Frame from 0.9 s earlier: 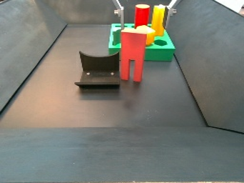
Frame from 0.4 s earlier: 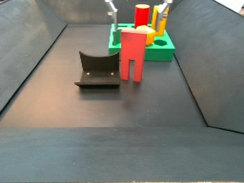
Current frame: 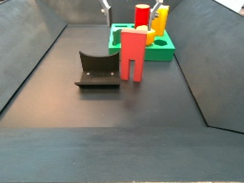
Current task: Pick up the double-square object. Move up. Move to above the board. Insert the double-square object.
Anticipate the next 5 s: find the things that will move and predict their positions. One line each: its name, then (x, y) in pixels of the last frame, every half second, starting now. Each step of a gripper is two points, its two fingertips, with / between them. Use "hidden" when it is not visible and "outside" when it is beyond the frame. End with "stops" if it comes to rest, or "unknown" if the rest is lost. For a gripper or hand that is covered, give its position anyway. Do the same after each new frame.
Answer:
red double-square object: (133, 55) (133, 55) (133, 55) (133, 55) (132, 53) (130, 51) (132, 38) (134, 23) (136, 4) (138, 0) (139, 0)
gripper: (112, 26)/(146, 29) (116, 30)/(149, 33) (118, 42)/(148, 44) (118, 45)/(148, 48) (126, 45)/(139, 46) (124, 43)/(137, 44) (125, 31)/(139, 32) (127, 12)/(142, 13) outside outside outside

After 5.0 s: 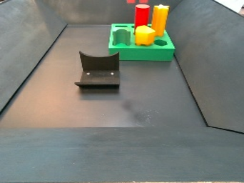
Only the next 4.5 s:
red double-square object: (139, 0) hidden hidden hidden (118, 0) (118, 5) (122, 11) (122, 12) (122, 18) (122, 23)
gripper: outside outside outside outside outside outside (117, 2)/(127, 2) (116, 3)/(126, 3) (115, 8)/(125, 9) (117, 18)/(126, 18)

